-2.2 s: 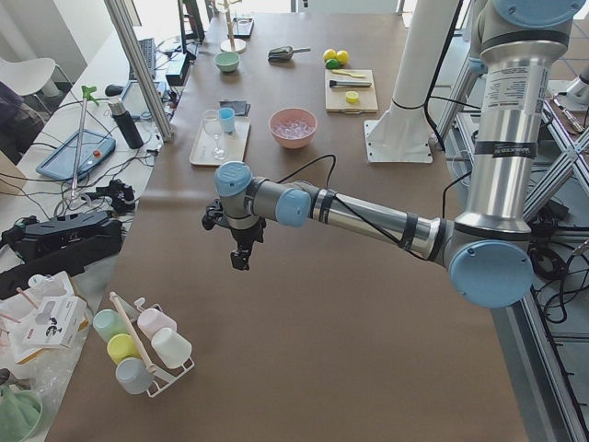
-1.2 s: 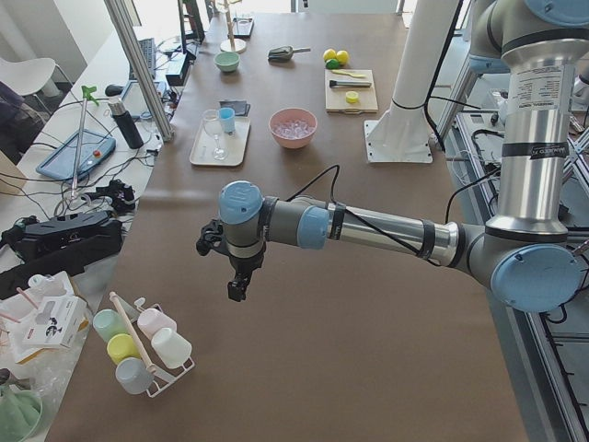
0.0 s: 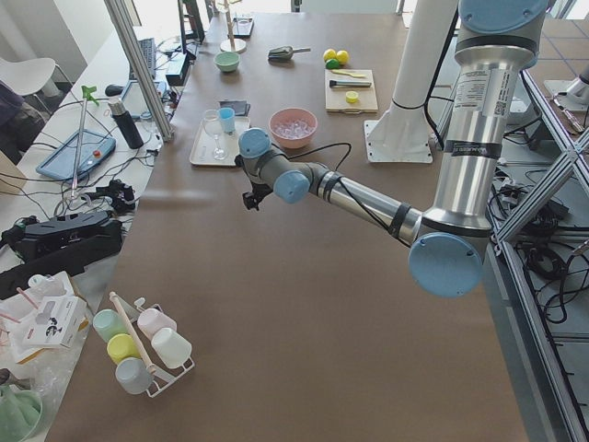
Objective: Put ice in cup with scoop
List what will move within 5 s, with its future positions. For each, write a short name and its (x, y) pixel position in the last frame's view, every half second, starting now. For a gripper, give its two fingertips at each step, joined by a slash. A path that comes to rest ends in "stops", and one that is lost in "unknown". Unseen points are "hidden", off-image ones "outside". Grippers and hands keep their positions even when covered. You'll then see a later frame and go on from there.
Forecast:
robot's left gripper: (259, 208)/(282, 195) (279, 189)/(301, 183) (278, 182)/(300, 179) (283, 161)/(304, 161) (285, 155)/(306, 156) stops
robot's right gripper: outside (292, 8)/(295, 0) (294, 23)/(297, 15) (297, 31)/(300, 22) (300, 35)/(303, 27) (303, 40)/(305, 32) (304, 42)/(305, 35) (305, 42)/(306, 37) (306, 42)/(306, 38) (307, 41)/(307, 39) (307, 35)/(307, 33)

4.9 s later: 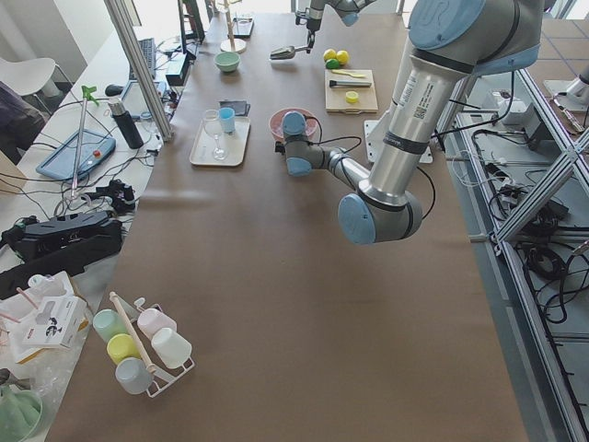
metal scoop: (286, 52) (280, 44) (277, 41) (276, 45) (278, 50) (288, 58) (295, 64) (295, 67) (294, 72) (293, 79) (292, 86)
robot's right gripper: (308, 39)/(308, 37) (303, 26)/(302, 24) (297, 20)/(295, 18) (295, 18)/(292, 16) (289, 22)/(285, 21) (296, 29)/(291, 28) (303, 23)/(298, 23) (303, 27)/(298, 26) (299, 29)/(294, 28) (297, 36)/(292, 36) (293, 45)/(288, 45)

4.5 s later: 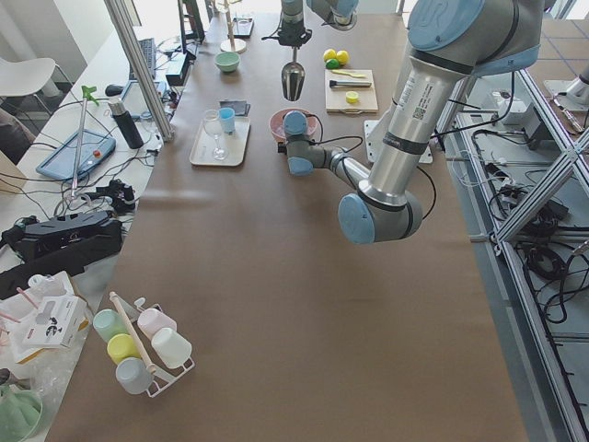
metal scoop: (293, 78) (292, 86) (291, 93) (295, 98) (298, 103) (299, 107) (297, 111) (295, 114) (293, 116) stops
robot's right gripper: (298, 35)/(293, 35) (293, 45)/(288, 44) (294, 51)/(289, 51) (299, 57)/(294, 57) (302, 63)/(297, 63) (301, 68)/(296, 68) (299, 72)/(294, 72) (298, 76)/(293, 76) (297, 80)/(292, 80) (295, 85)/(291, 85) (295, 89)/(290, 89)

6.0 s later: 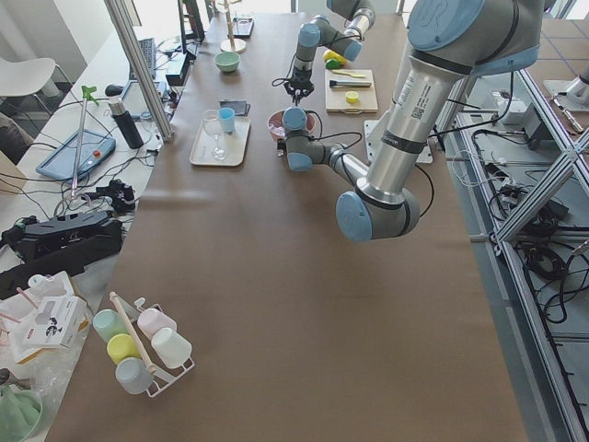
metal scoop: (289, 121) (290, 117) (291, 114) (289, 109) (278, 99) (259, 87) (243, 88) (234, 88) stops
robot's left gripper: (286, 150)/(307, 149) (286, 151)/(307, 150) (287, 157)/(308, 156) (289, 160)/(310, 159) (289, 160)/(309, 159) (289, 160)/(309, 158) (288, 159)/(309, 158) (286, 165)/(307, 163) (283, 167)/(304, 165) (282, 166)/(303, 163) (279, 163)/(301, 159)
robot's right gripper: (298, 91)/(293, 91) (297, 88)/(293, 87) (300, 91)/(296, 91) (298, 86)/(293, 85) (288, 74)/(283, 74) (276, 64)/(272, 62) (261, 63)/(257, 62) (253, 64)/(250, 63) (255, 63)/(251, 62) (253, 60)/(250, 59) (253, 58)/(249, 56)

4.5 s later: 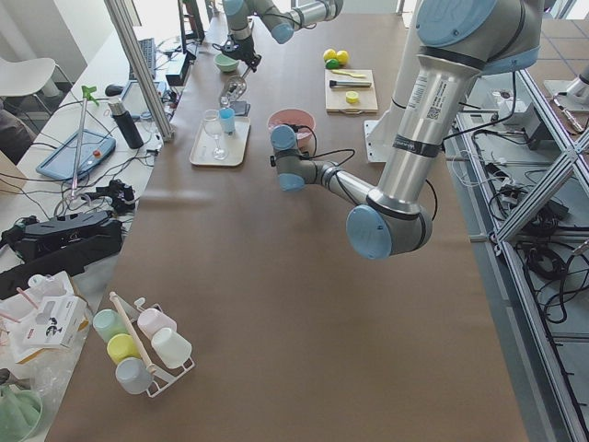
metal scoop: (234, 88) (234, 88) (235, 88) (236, 87) (236, 86) (238, 84) (250, 68) (260, 56) (269, 50) (276, 45) (278, 47)
robot's left gripper: (282, 166)/(303, 164) (279, 163)/(301, 160) (274, 175)/(297, 172) (257, 202)/(280, 191) (226, 246)/(248, 225) (233, 290)/(251, 263) (241, 318)/(256, 287) (245, 319)/(257, 287) (252, 320)/(263, 288) (249, 314)/(261, 283) (251, 309)/(264, 280)
robot's right gripper: (253, 61)/(250, 59) (253, 58)/(249, 56) (253, 56)/(249, 55) (253, 53)/(249, 52) (252, 54)/(248, 52) (255, 52)/(251, 50) (272, 41)/(268, 39) (287, 32)/(286, 29) (297, 31)/(296, 29) (301, 34)/(301, 32) (303, 36)/(303, 34)

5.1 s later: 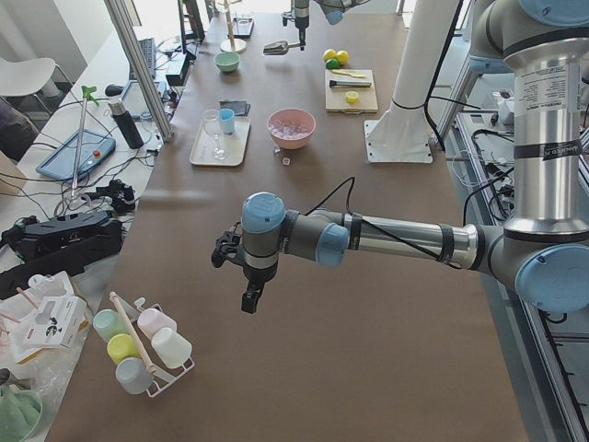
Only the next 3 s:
robot's right gripper: (303, 36)/(303, 34) (303, 36)/(303, 34) (304, 38)/(303, 33) (303, 35)/(303, 25) (305, 20)/(304, 11) (310, 2)/outside outside

